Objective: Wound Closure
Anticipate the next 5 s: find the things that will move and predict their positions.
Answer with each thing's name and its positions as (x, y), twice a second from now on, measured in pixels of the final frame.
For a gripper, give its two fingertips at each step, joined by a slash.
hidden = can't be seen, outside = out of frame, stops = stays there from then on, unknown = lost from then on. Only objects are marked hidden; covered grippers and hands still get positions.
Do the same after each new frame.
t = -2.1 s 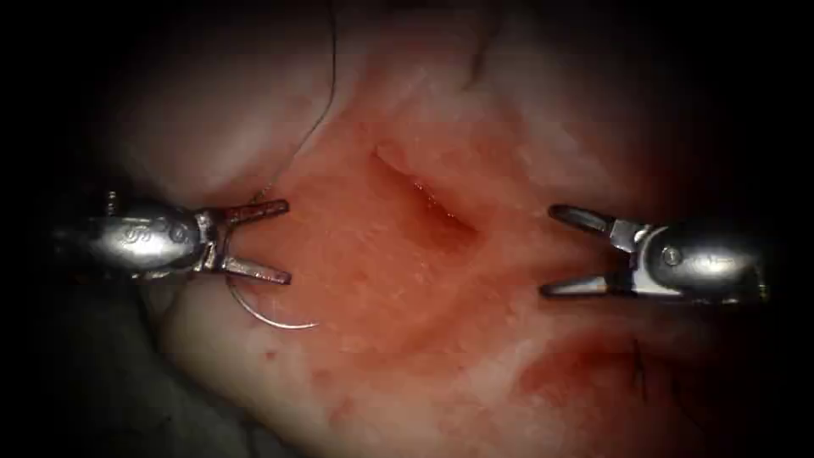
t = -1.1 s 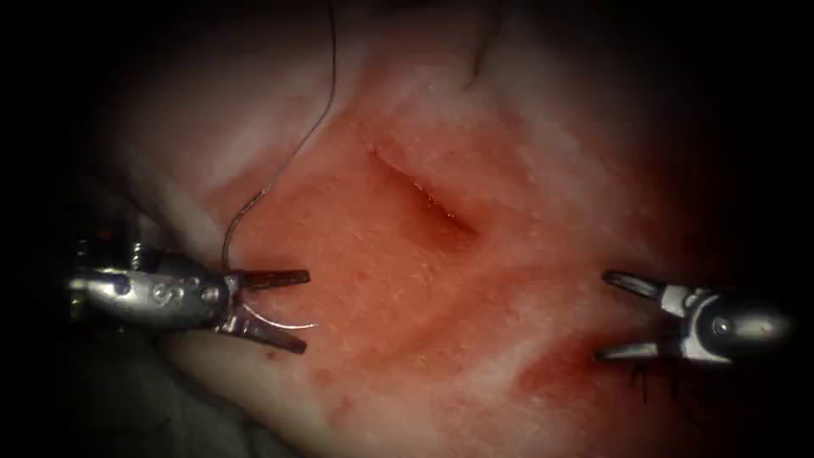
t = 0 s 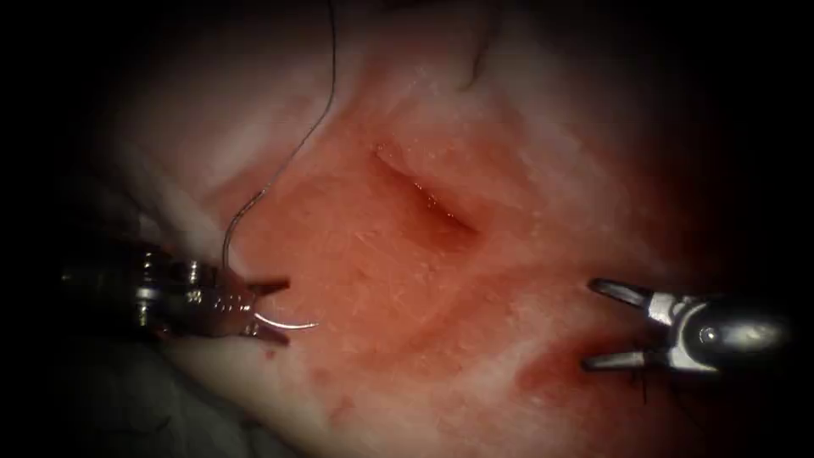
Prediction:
curved suture needle: (251, 272) (248, 273) (249, 274) (251, 271) (255, 266) (258, 261) (291, 244) (324, 228) (357, 211) (364, 225) (371, 239)
left gripper: (289, 285)/(287, 341) (290, 305)/(287, 323) (292, 294)/(287, 337) (294, 292)/(289, 341) (297, 300)/(293, 334) (300, 309)/(298, 326) (326, 301)/(322, 318) (351, 292)/(347, 311) (376, 284)/(371, 304) (382, 296)/(377, 316) (387, 308)/(383, 327)
right gripper: (589, 285)/(581, 363) (589, 285)/(580, 364) (580, 286)/(572, 366) (573, 287)/(565, 368) (568, 289)/(560, 370) (563, 291)/(555, 371) (520, 246)/(514, 318) (477, 201)/(473, 265) (434, 155)/(432, 212) (395, 151)/(392, 207) (356, 146)/(352, 201)

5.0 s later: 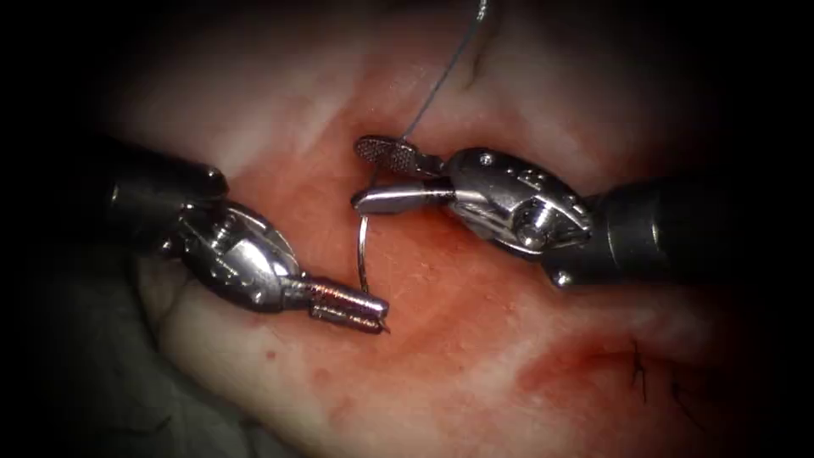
curved suture needle: (371, 239) (372, 242) (379, 245) (410, 222) (452, 144) (462, 124) (461, 109) (456, 102) (451, 104) (450, 109) (444, 113)
left gripper: (387, 308)/(383, 327) (387, 310)/(382, 330) (384, 306)/(370, 347) (378, 259)/(334, 378) (367, 218)/(357, 308) (377, 211)/(380, 283) (389, 216)/(393, 279) (392, 219)/(396, 277) (389, 221)/(393, 276) (387, 225)/(390, 277) (384, 225)/(387, 277)
right gripper: (356, 146)/(352, 201) (346, 158)/(344, 205) (348, 176)/(349, 195) (391, 150)/(388, 167) (458, 66)/(448, 80) (470, 47)/(459, 62) (464, 36)/(453, 53) (455, 32)/(445, 49) (448, 36)/(438, 53) (446, 43)/(436, 60) (435, 50)/(426, 66)

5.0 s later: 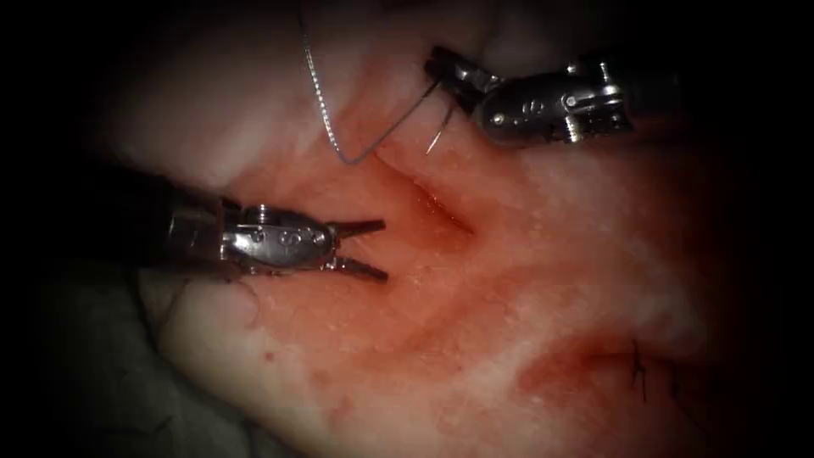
curved suture needle: (444, 113) (433, 129) (425, 142) (425, 142) (426, 141) (428, 138) (432, 133) (435, 128) (421, 143) (411, 156) (406, 164)
left gripper: (384, 225)/(387, 277) (398, 213)/(401, 265) (409, 205)/(413, 256) (407, 211)/(409, 260) (404, 216)/(406, 263) (403, 220)/(404, 264) (402, 221)/(404, 264) (402, 222)/(403, 263) (400, 223)/(401, 263) (395, 224)/(396, 263) (388, 223)/(388, 263)
right gripper: (435, 50)/(426, 66) (424, 70)/(415, 87) (417, 87)/(407, 103) (422, 87)/(412, 103) (428, 88)/(417, 103) (433, 84)/(421, 99) (437, 78)/(425, 92) (442, 71)/(429, 85) (423, 88)/(414, 101) (412, 97)/(404, 110) (409, 97)/(400, 111)

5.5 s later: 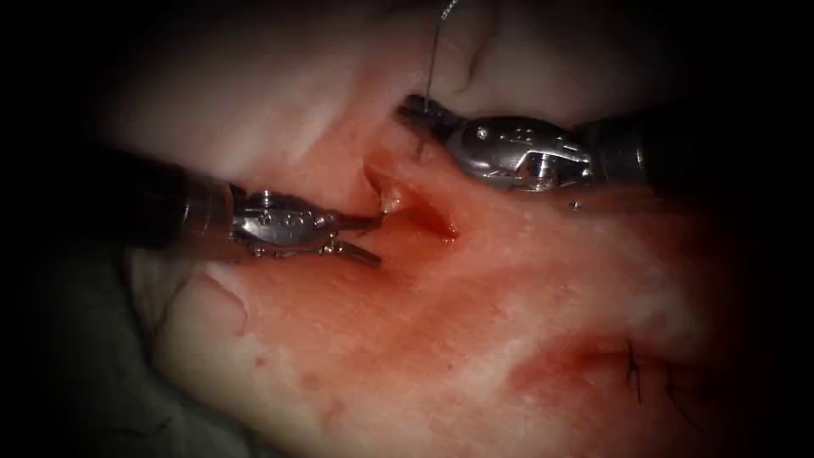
curved suture needle: (402, 172) (387, 198) (394, 200) (395, 211) (396, 222) (393, 229) (371, 221) (355, 143) (380, 138) (394, 151) (399, 156)
left gripper: (380, 223)/(380, 262) (378, 224)/(379, 262) (375, 223)/(371, 246) (380, 239)/(377, 260) (385, 254)/(382, 274) (386, 266)/(383, 284) (369, 262)/(365, 281) (358, 188)/(357, 210) (378, 194)/(376, 215) (390, 208)/(388, 228) (397, 213)/(395, 234)
right gripper: (407, 98)/(397, 112) (388, 139)/(383, 151) (438, 108)/(411, 146) (436, 110)/(409, 151) (434, 113)/(408, 155) (430, 118)/(406, 163) (420, 135)/(403, 182) (422, 125)/(403, 171) (422, 124)/(404, 165) (417, 122)/(399, 160) (402, 124)/(387, 157)

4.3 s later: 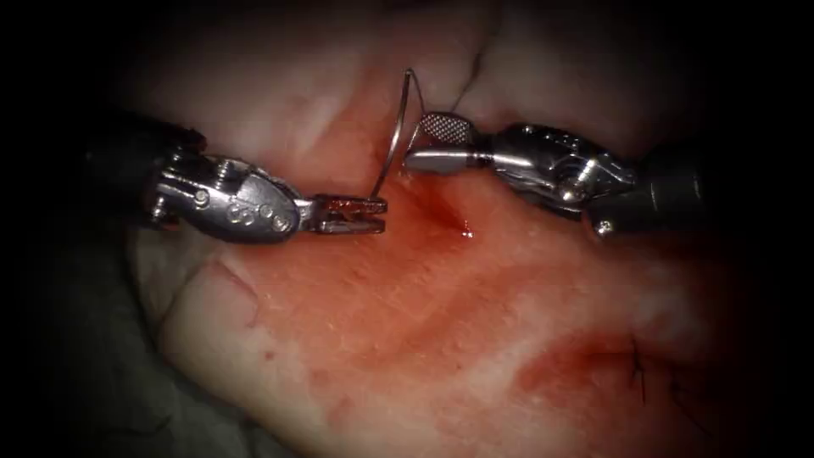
curved suture needle: (392, 149) (398, 154) (401, 159) (410, 172) (431, 173) (446, 174) (449, 174) stops
left gripper: (387, 206)/(384, 226) (396, 211)/(393, 232) (399, 216)/(397, 237) (396, 226)/(389, 262) (374, 228)/(370, 248) (373, 216)/(370, 226) (407, 186)/(404, 196) (415, 182)/(412, 191) (422, 179)/(418, 187) (417, 181)/(412, 188) (417, 186)/(412, 191)
right gripper: (422, 122)/(403, 162) (410, 122)/(392, 158) (390, 127)/(379, 156) (399, 134)/(396, 148) (428, 129)/(423, 142) (447, 124)/(442, 137) stops

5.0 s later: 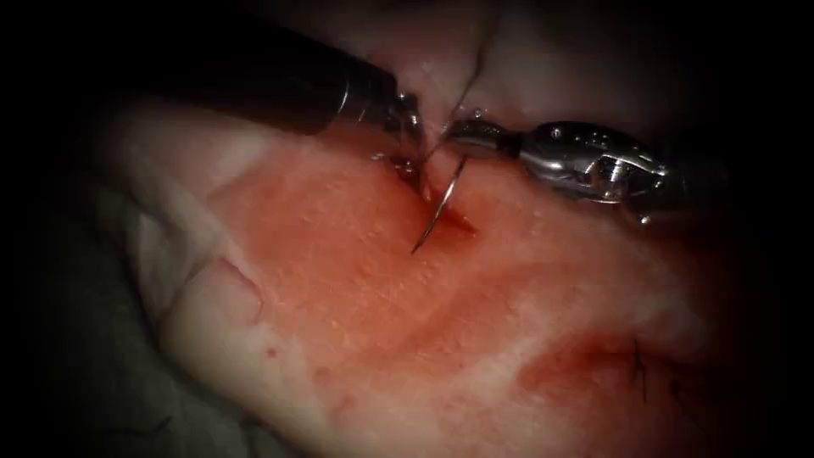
curved suture needle: (450, 179) (458, 153) (436, 159) (435, 154) (433, 148) (426, 149) (415, 155) (406, 162) (400, 170) (394, 178) (380, 184)
left gripper: (417, 186)/(412, 191) (396, 192)/(389, 196) (385, 197)/(379, 200) (382, 223)/(376, 227) (379, 248)/(374, 255) (368, 260)/(362, 267) (365, 261)/(360, 269) (361, 260)/(356, 268) (357, 258)/(352, 266) (356, 258)/(351, 266) (350, 257)/(345, 265)
right gripper: (452, 127)/(448, 140) (471, 92)/(464, 104) (458, 97)/(452, 108) (458, 89)/(450, 102) (458, 82)/(449, 95) (450, 83)/(440, 97) (437, 87)/(426, 101) (426, 94)/(416, 109) (419, 102)/(409, 117) (415, 111)/(404, 126) (402, 117)/(393, 132)

